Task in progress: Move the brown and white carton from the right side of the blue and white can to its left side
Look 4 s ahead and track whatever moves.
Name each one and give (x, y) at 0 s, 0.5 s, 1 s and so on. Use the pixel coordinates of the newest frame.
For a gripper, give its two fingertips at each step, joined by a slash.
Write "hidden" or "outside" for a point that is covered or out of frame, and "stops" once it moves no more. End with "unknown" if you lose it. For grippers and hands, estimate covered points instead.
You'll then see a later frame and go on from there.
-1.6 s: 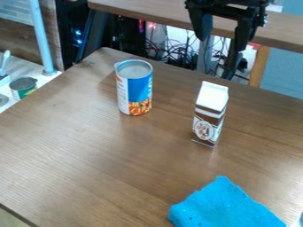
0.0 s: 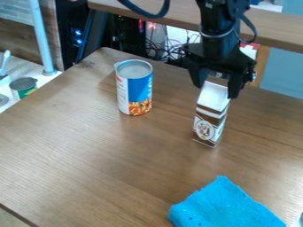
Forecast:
brown and white carton: (211, 115) (212, 115) (214, 115) (206, 108) (143, 86) (71, 90) (73, 104) (80, 110) (82, 111)
black robot gripper: (199, 88)/(232, 99) (200, 93)/(231, 104) (202, 96)/(231, 107) (192, 89)/(223, 98) (122, 69)/(155, 71) (46, 74)/(80, 74) (55, 91)/(85, 94) (62, 94)/(93, 96) (62, 78)/(96, 81)

